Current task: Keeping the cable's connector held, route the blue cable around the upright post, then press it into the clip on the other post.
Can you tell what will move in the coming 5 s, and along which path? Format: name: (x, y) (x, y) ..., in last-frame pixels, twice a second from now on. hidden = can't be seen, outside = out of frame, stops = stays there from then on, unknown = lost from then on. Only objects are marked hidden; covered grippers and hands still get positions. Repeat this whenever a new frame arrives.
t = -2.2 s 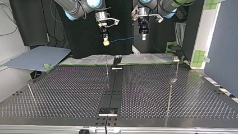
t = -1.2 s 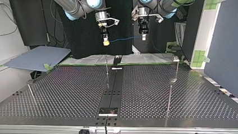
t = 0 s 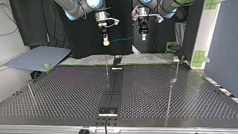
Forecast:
blue cable with connector: (135, 37) (135, 37) (135, 37) (135, 38) (135, 37) (135, 39) (136, 40) (137, 46) (140, 50) (147, 57) (154, 68)
robot's left gripper: (143, 39) (143, 39) (143, 39) (143, 39) (143, 39) (145, 38) (145, 39) (145, 47) (148, 53) (156, 58) (172, 72)
robot's right gripper: (106, 43) (106, 43) (106, 43) (107, 39) (107, 37) (105, 37) (107, 46) (110, 52) (113, 58) (115, 64) (118, 73)

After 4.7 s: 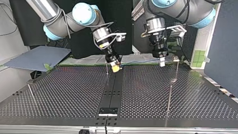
blue cable with connector: (151, 60) (157, 73) (163, 85) (167, 96) (167, 101) (164, 99) (161, 97) (158, 93) (155, 88) (153, 86) (151, 82)
robot's left gripper: (161, 64) (177, 77) (186, 92) (206, 107) (199, 110) (192, 107) (183, 102) (177, 98) (175, 97) (173, 94) (169, 92)
robot's right gripper: (116, 67) (117, 78) (119, 84) (123, 88) (122, 92) (122, 90) (124, 84) (124, 76) (125, 70) (125, 66) (123, 60)

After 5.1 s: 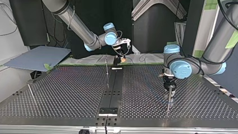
blue cable with connector: (150, 81) (149, 79) (148, 78) (147, 78) (146, 77) (145, 76) stops
robot's left gripper: (169, 92) (170, 92) (169, 92) (169, 92) (170, 92) (169, 92) (168, 92) (164, 88) (164, 86) stops
robot's right gripper: (123, 58) (121, 51) (117, 46) (112, 45) (107, 44) (104, 43) (103, 43) stops

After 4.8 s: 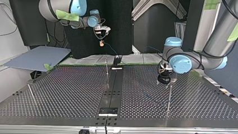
robot's left gripper: (162, 85) (168, 84) (169, 81) (169, 83) (176, 84) (181, 85) (179, 85) (181, 83) (184, 81) (184, 80) (187, 89)

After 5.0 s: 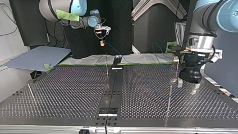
robot's left gripper: (187, 89) (189, 87) (186, 76) (177, 75) (177, 75) (181, 73) (184, 72) (163, 76) (149, 80) (147, 83) (147, 85)

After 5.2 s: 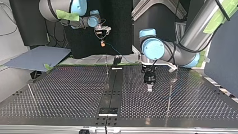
robot's left gripper: (150, 87) (151, 88) (148, 87) (149, 85) (151, 86) (152, 85) (151, 82) (147, 77) (143, 70) (142, 67) (141, 64)

